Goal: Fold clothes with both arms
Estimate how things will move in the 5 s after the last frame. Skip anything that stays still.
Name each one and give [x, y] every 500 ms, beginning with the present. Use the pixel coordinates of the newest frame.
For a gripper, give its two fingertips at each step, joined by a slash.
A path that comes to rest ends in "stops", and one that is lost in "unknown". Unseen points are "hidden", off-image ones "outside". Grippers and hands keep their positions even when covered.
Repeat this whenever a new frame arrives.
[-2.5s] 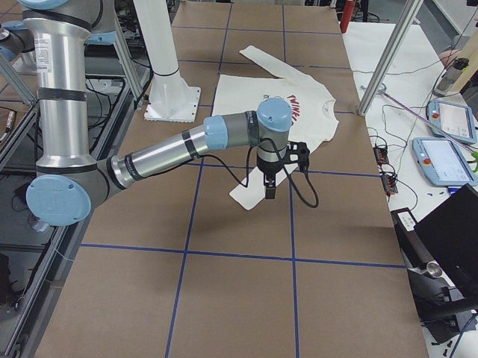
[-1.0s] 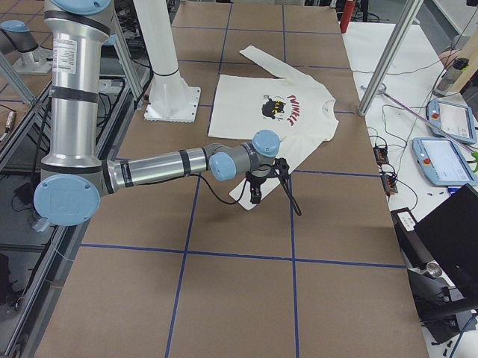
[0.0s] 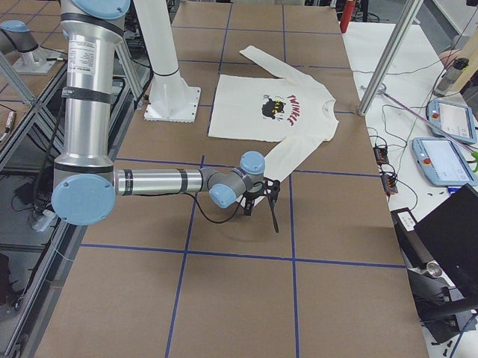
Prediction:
white long-sleeve shirt: [275, 116] [275, 116] [275, 115] [275, 113] [275, 108] [275, 106] stops
robot's left gripper: outside outside outside outside outside outside outside [259, 16]/[259, 21] [257, 36]/[258, 42] [253, 42]/[255, 48] [252, 45]/[252, 49]
robot's right gripper: [253, 196]/[249, 212] [251, 202]/[248, 213] [247, 202]/[247, 202] [258, 168]/[258, 168] [273, 106]/[273, 106] [269, 74]/[269, 74] [271, 67]/[268, 75] [274, 73]/[268, 88] [276, 87]/[269, 102] stops

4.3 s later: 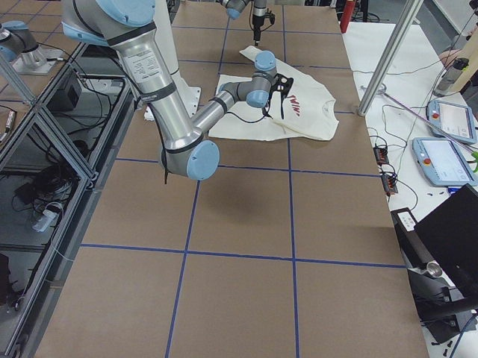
robot's left gripper: [255, 40]/[256, 46] [252, 44]/[253, 49] [251, 46]/[252, 49] [252, 47]/[252, 47] [259, 51]/[259, 51] [281, 86]/[281, 86] [277, 114]/[277, 115] [268, 87]/[273, 89] [269, 66]/[273, 67] stops
robot's right gripper: [275, 89]/[268, 105] [274, 89]/[267, 105] [274, 89]/[267, 105] [275, 88]/[268, 104] [282, 95]/[274, 112] [277, 119]/[271, 138] [273, 123]/[267, 142] [267, 117]/[261, 136] [238, 114]/[230, 129] [215, 123]/[210, 130] [211, 129]/[206, 136]

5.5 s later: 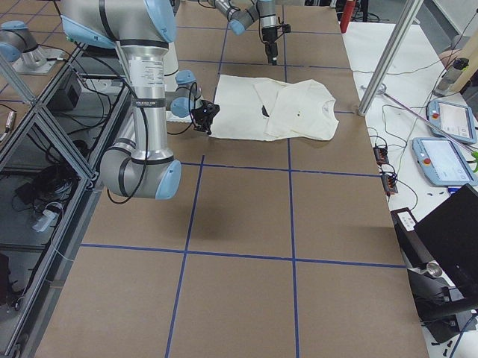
white long-sleeve shirt: [273, 108] [273, 108] [273, 108] [273, 108] [273, 108] [273, 108] [271, 108] [265, 106] [259, 104] [264, 106] [272, 107]
robot's left gripper: [270, 64]/[274, 66] [263, 65]/[267, 69] [233, 66]/[238, 72] [222, 68]/[227, 75] [221, 71]/[224, 76] [218, 73]/[221, 78] [221, 76]/[221, 76] [220, 73]/[220, 73] [204, 61]/[205, 61] [221, 57]/[221, 57] [262, 61]/[262, 61]
robot's right gripper: [210, 134]/[209, 134] [210, 132]/[210, 133] [210, 127]/[210, 128] [209, 127]/[209, 128] [209, 128]/[209, 128] [209, 128]/[209, 128] [209, 128]/[209, 128] [209, 127]/[209, 127] [197, 118]/[197, 118] [213, 106]/[213, 106] [254, 116]/[254, 116]

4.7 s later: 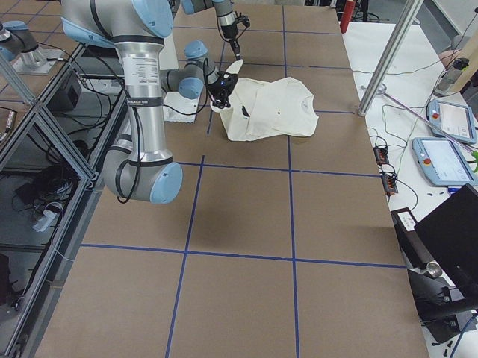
white long-sleeve shirt: [267, 107] [275, 107] [281, 107] [285, 107] [286, 107] [286, 107] [286, 107] [286, 107] [286, 107] [283, 109] [278, 113]
robot's left gripper: [239, 60]/[239, 60] [271, 63]/[271, 63] [289, 70]/[289, 70] [297, 74]/[297, 74] [298, 72]/[299, 74] [288, 62]/[291, 65] [286, 59]/[289, 62] [291, 54]/[293, 58] stops
robot's right gripper: [228, 107]/[228, 107] [266, 121]/[266, 121] [291, 131]/[291, 131] [302, 137]/[302, 137] [304, 133]/[303, 133] [289, 122]/[285, 131] [267, 125]/[258, 136] [261, 127]/[253, 137] [260, 130]/[253, 139] [259, 132]/[257, 135] [241, 129]/[241, 129]

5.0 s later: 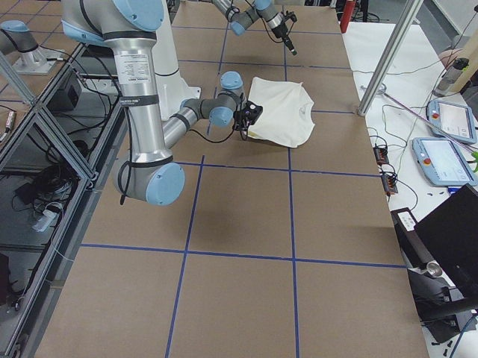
white long-sleeve shirt: [280, 112] [253, 121] [235, 127] [235, 127] [235, 127] [239, 123] [242, 119] [259, 114] [270, 112] stops
robot's left gripper: [293, 51]/[295, 55] [277, 54]/[278, 56] [256, 58]/[259, 59] [246, 76]/[250, 79] [244, 87]/[248, 90] [243, 91]/[245, 93] [250, 86]/[250, 86] [287, 83]/[287, 83] [307, 83]/[308, 84] [296, 73]/[300, 74] [293, 71]/[297, 72]
robot's right gripper: [246, 130]/[245, 130] [190, 116]/[190, 116] [198, 110]/[192, 122] [232, 107]/[223, 123] [237, 110]/[227, 125] [237, 113]/[228, 127] [238, 114]/[228, 129] [240, 109]/[231, 123] [240, 105]/[230, 120] [230, 110]/[220, 123] [231, 112]/[222, 124]

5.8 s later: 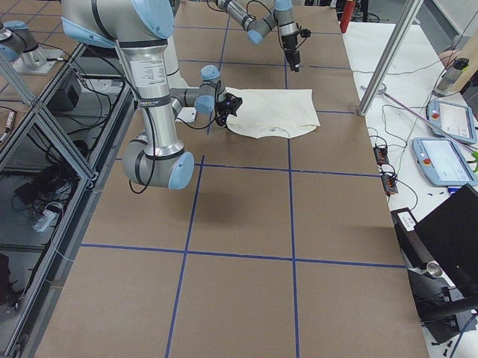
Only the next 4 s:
robot's left gripper: [293, 71]/[297, 73] [293, 71]/[296, 72] [293, 71]/[296, 72] [291, 70]/[295, 71] [272, 66]/[276, 66] [237, 79]/[242, 80] [224, 86]/[228, 88] stops
robot's right gripper: [235, 117]/[227, 127] [233, 117]/[226, 127] [230, 121]/[226, 126] [228, 123]/[228, 123] [227, 116]/[227, 117] stops

